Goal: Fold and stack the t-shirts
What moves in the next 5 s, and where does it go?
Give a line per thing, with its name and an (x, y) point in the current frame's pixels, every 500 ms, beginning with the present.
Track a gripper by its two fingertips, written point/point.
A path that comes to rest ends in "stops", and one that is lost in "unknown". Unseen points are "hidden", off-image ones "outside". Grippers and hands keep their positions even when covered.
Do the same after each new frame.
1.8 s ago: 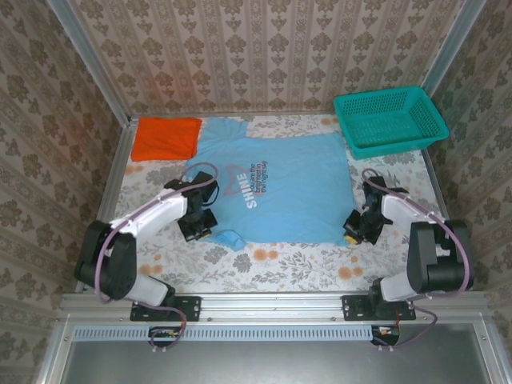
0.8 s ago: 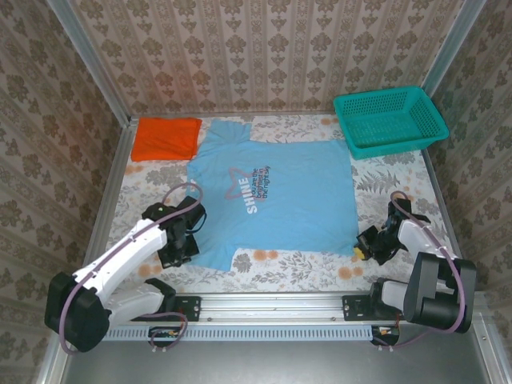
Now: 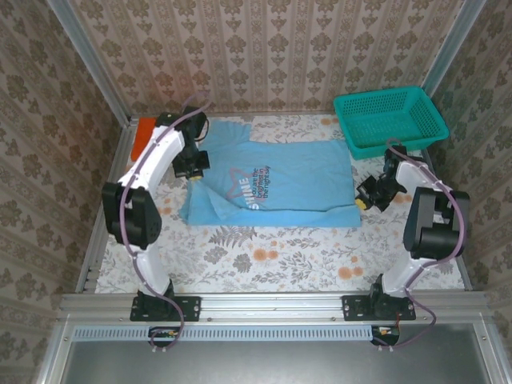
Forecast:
light blue printed t-shirt: (269, 180) (269, 178) (269, 178) (269, 178) (268, 183) (268, 195) (270, 201) stops
robot's left gripper: (196, 178)/(196, 178) (197, 168)/(198, 167) (192, 176)/(199, 174) (204, 215)/(208, 215) (197, 218)/(202, 216) (190, 244)/(197, 241) (189, 224)/(196, 221) (190, 240)/(195, 236) stops
robot's right gripper: (357, 205)/(357, 205) (355, 200)/(356, 201) (360, 195)/(367, 202) (343, 219)/(347, 221) (343, 219)/(352, 228) (341, 227)/(356, 241) (310, 200)/(326, 207) (220, 223)/(230, 220) (218, 226)/(227, 222) (220, 228)/(229, 224) (224, 226)/(230, 224)

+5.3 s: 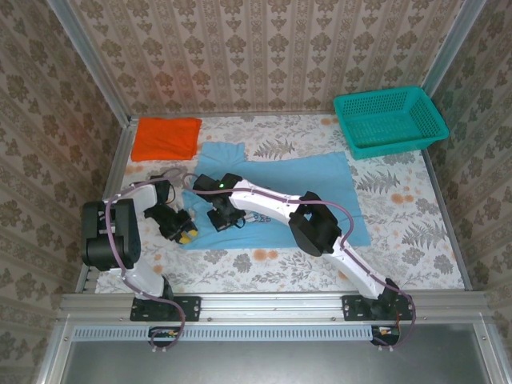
light blue printed t-shirt: (270, 201) (270, 201) (270, 200) (268, 201) (266, 201) (264, 201) (262, 212) (264, 222) stops
robot's left gripper: (190, 240)/(194, 236) (189, 240)/(194, 237) (186, 239)/(190, 236) (183, 237)/(187, 234) (190, 214)/(196, 211) (201, 231)/(206, 229) (194, 246)/(200, 244) (187, 256)/(194, 253) (186, 179)/(198, 173) (201, 149)/(212, 147) (204, 153)/(215, 151)
robot's right gripper: (227, 225)/(228, 224) (232, 215)/(233, 215) (236, 209)/(238, 209) (258, 183)/(267, 187) (294, 213)/(304, 217) (333, 236)/(340, 242) (331, 252)/(337, 258) (336, 269)/(344, 276) (329, 203)/(345, 217) (344, 168)/(359, 181) (346, 167)/(361, 179)

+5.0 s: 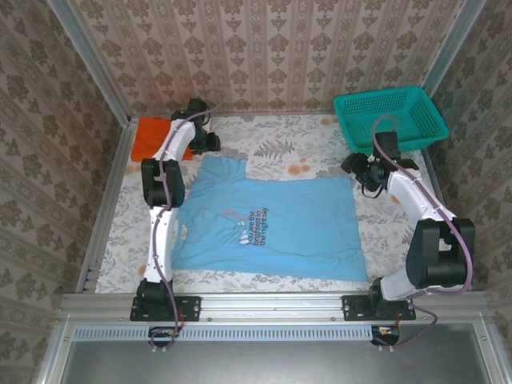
robot's left gripper: (205, 152)/(215, 151) (204, 155)/(213, 155) (204, 158)/(212, 157) (209, 159)/(211, 159) (216, 157)/(216, 157) (218, 152)/(218, 152) (217, 154)/(217, 154) (217, 152)/(217, 152) (214, 151)/(214, 151) (214, 153)/(214, 153) (208, 154)/(208, 154)
robot's right gripper: (346, 167)/(361, 179) (345, 168)/(359, 180) (346, 169)/(359, 180) (351, 175)/(360, 182) (350, 179)/(355, 184) (349, 175)/(354, 181) (348, 173)/(352, 179) (346, 177)/(350, 183) (342, 179)/(347, 184) (343, 179)/(343, 180) (342, 171)/(343, 171)

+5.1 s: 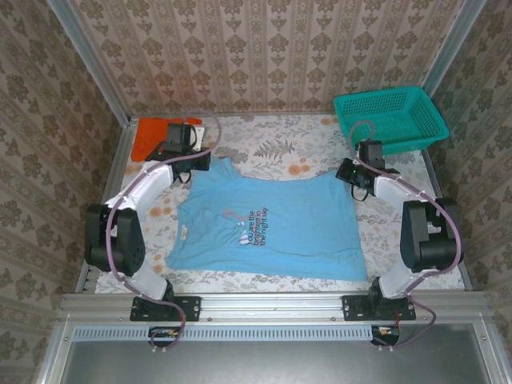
light blue printed t-shirt: (266, 224) (267, 228) (268, 240) stops
robot's left gripper: (206, 157)/(206, 157) (192, 174)/(192, 174) (177, 206)/(181, 206) (160, 205)/(170, 200) (202, 201)/(209, 199) (178, 208)/(185, 206) (179, 188)/(188, 185) (197, 203)/(200, 202) (193, 210)/(196, 208) stops
robot's right gripper: (341, 171)/(342, 171) (344, 185)/(345, 186) (359, 213)/(362, 215) (362, 210)/(364, 213) (336, 214)/(338, 215) (343, 209)/(346, 211) (290, 180)/(296, 182) (205, 209)/(211, 208) (207, 210)/(215, 210) (210, 212)/(218, 211) (211, 216)/(218, 214)

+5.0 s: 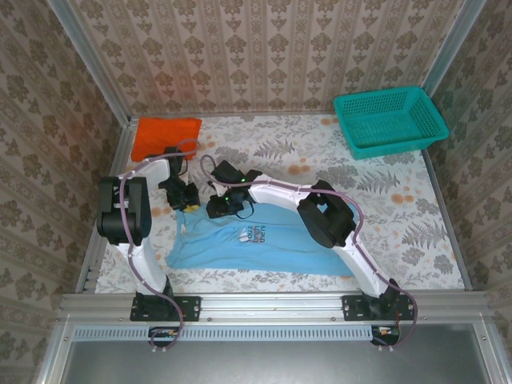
light blue printed t-shirt: (267, 237) (267, 237) (267, 237) (267, 237) (267, 237) (267, 237) (271, 231) (297, 207) (297, 200) (289, 199) (279, 198)
robot's left gripper: (193, 210)/(196, 209) (193, 210)/(196, 208) (193, 209)/(196, 208) (194, 209)/(196, 208) (192, 206)/(196, 204) (205, 199)/(210, 197) (217, 207)/(222, 205) (267, 156)/(272, 154) (272, 138)/(284, 133) (226, 123)/(243, 116) (195, 164)/(211, 155)
robot's right gripper: (211, 216)/(218, 214) (215, 216)/(216, 216) (216, 221)/(216, 221) (227, 245)/(228, 245) (245, 242)/(249, 240) (314, 209)/(318, 212) (332, 223)/(336, 226) (337, 217)/(343, 223) (313, 237)/(319, 239) (297, 234)/(302, 237) (242, 237)/(248, 239)

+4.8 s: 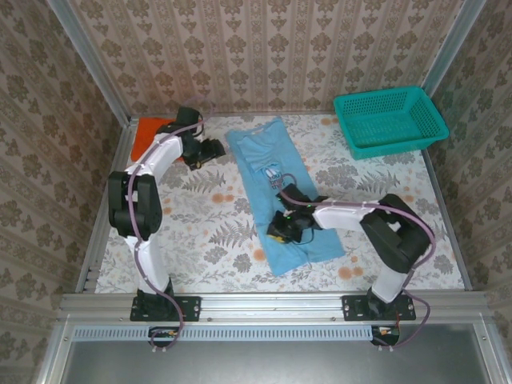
light blue printed t-shirt: (285, 198) (269, 199) (260, 200) (260, 200) (261, 201) (262, 205) (262, 196) (261, 184) (261, 176) (263, 171) (263, 170)
robot's left gripper: (204, 164)/(220, 155) (193, 171)/(209, 161) (212, 237)/(225, 231) (223, 273)/(233, 267) (229, 273)/(231, 272) (225, 275)/(225, 275) (234, 257)/(234, 257) (237, 187)/(237, 187) (234, 185)/(234, 185) (231, 176)/(231, 176) (214, 172)/(221, 164)
robot's right gripper: (270, 236)/(275, 238) (226, 230)/(237, 234) (281, 243)/(295, 248) (293, 267)/(304, 270) (294, 268)/(297, 269) (299, 270)/(300, 270) (299, 259)/(300, 259) (284, 194)/(285, 194) (291, 180)/(291, 181) (294, 174)/(294, 174) (300, 159)/(306, 170)

